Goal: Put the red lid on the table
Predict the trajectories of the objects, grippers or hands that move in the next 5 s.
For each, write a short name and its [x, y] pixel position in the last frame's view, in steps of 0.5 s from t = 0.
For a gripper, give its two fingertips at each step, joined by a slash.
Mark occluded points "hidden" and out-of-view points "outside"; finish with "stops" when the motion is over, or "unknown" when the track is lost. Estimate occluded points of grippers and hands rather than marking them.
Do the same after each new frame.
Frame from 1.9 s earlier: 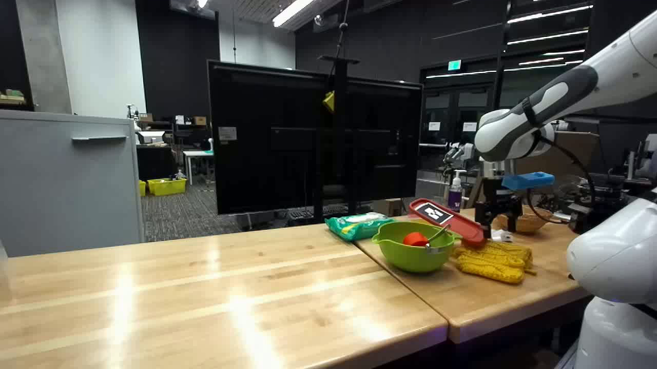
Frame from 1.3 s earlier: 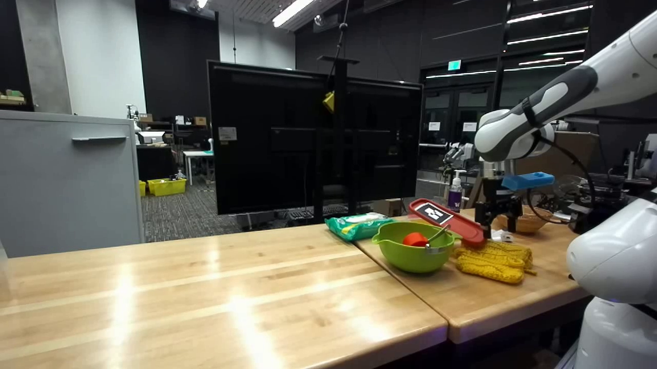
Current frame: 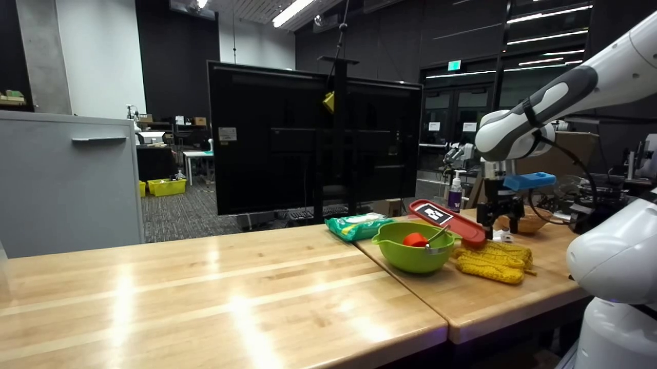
gripper: [513, 233]/[491, 238] [509, 215]/[491, 220] [490, 201]/[472, 200] [485, 204]/[466, 200] [486, 206]/[467, 202] [491, 210]/[474, 204] [493, 217]/[476, 208] [491, 224]/[476, 212] [499, 231]/[483, 218] [508, 227]/[492, 214] [498, 227]/[485, 213]

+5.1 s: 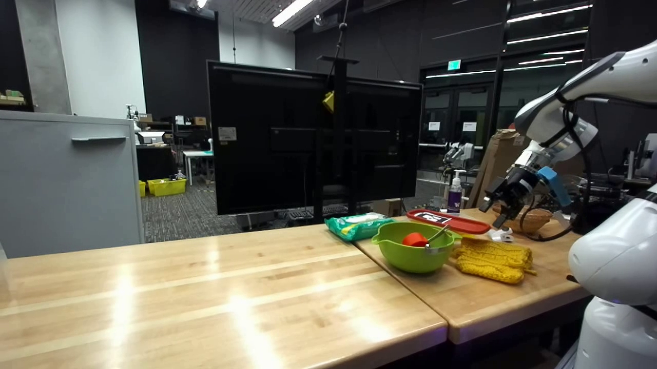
gripper: [495, 226]/[482, 212] [482, 224]/[472, 210] [477, 227]/[467, 213] [477, 228]/[471, 216] [477, 221]/[475, 219] [476, 222]/[474, 218] [478, 224]/[472, 213] [484, 227]/[477, 209] [480, 233]/[472, 215] [473, 233]/[466, 220] [468, 226]/[467, 224]

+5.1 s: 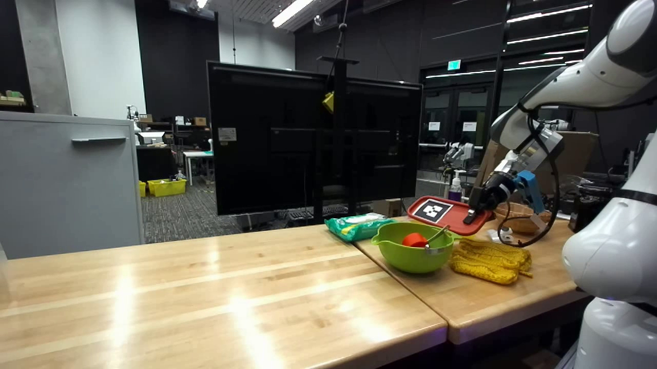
red lid: [449, 215] [452, 206] [450, 192] [417, 187] [386, 189] [371, 198] [368, 205] [370, 212] [373, 217] [375, 220] [375, 226]
gripper: [468, 226]/[467, 224] [474, 217]/[473, 215] [475, 202]/[474, 200] [442, 194]/[441, 192] [406, 200]/[405, 197] [388, 208]/[387, 205] [389, 215]/[387, 213] [397, 222]/[394, 221] [393, 219]/[390, 218] [397, 225]/[394, 225] [394, 224]/[391, 224]

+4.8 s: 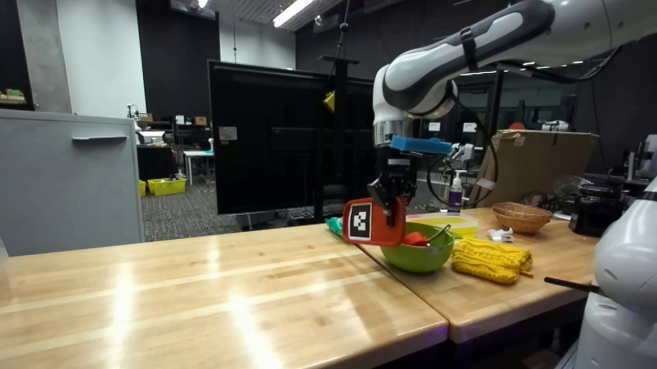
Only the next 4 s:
red lid: [375, 221] [376, 233] [378, 244] [379, 256] [374, 272] [371, 282] stops
gripper: [395, 225]/[392, 225] [394, 228]/[391, 228] [394, 230]/[391, 231] [396, 225]/[385, 228] [402, 217]/[378, 222] [414, 206]/[391, 208] [429, 184]/[414, 190] [444, 177]/[429, 180] [479, 175]/[463, 178]

